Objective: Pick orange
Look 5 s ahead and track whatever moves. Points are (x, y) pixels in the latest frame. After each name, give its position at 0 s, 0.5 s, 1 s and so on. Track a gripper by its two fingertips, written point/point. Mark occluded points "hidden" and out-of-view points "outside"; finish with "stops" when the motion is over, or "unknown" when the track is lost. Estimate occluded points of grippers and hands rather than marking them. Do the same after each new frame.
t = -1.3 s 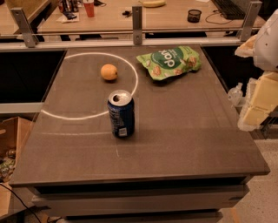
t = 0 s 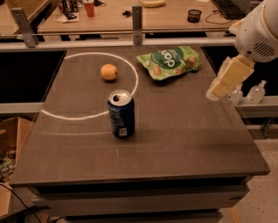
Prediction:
robot gripper: (211, 96)/(231, 29) (195, 86)/(214, 27) (179, 75)/(198, 25) (172, 80)/(191, 29) (154, 89)/(171, 38) (138, 91)/(158, 44) (127, 91)/(149, 44) (119, 90)/(144, 43) (113, 88)/(141, 44) (109, 87)/(137, 47) (107, 87)/(132, 51)

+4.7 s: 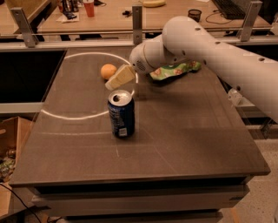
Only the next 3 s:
orange: (109, 72) (109, 72) (109, 72) (109, 72) (109, 72) (108, 71) (108, 64)
robot gripper: (108, 86)/(136, 48) (106, 87)/(130, 52) (103, 88)/(124, 56) (103, 86)/(117, 61) (103, 83)/(111, 66) (103, 79)/(108, 68) (103, 73)/(108, 61)

